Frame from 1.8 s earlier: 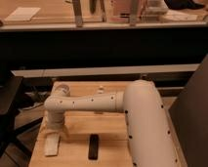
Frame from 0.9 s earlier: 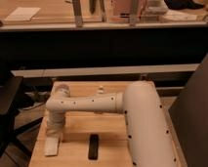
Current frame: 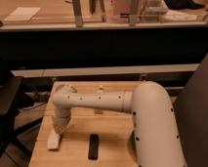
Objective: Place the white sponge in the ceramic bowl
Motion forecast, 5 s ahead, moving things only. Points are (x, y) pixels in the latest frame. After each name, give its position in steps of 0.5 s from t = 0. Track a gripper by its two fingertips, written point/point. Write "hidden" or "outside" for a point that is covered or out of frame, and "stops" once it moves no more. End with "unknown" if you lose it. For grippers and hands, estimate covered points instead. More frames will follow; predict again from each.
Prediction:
white sponge: (55, 139) (58, 134) (61, 126) (67, 120) (73, 116) (79, 113) (85, 111) (90, 109) (97, 109) (103, 110) (110, 112)
robot's right gripper: (57, 135)/(55, 134) (61, 129)/(60, 129) (65, 121)/(63, 121) (70, 115)/(68, 115) (76, 111)/(75, 111) (84, 109)/(82, 108) (91, 107)/(89, 106) (95, 106)/(94, 105) (102, 106)/(101, 105) (110, 106)/(108, 105) (117, 108)/(115, 107)

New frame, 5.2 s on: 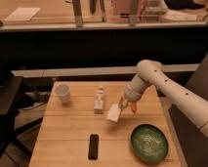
white sponge: (114, 113) (122, 117) (125, 119) (127, 121) (129, 123) (131, 124) (133, 125) (135, 127) (137, 128) (139, 130) (140, 131)
robot's right gripper: (120, 110)/(119, 108) (128, 113)/(127, 112) (132, 117)/(131, 115) (135, 119)/(134, 117) (137, 120)/(135, 119) (139, 122)/(137, 120) (140, 123)/(139, 121) (142, 124)/(141, 123) (145, 126)/(143, 124) (147, 127)/(145, 125) (151, 133)/(142, 122)

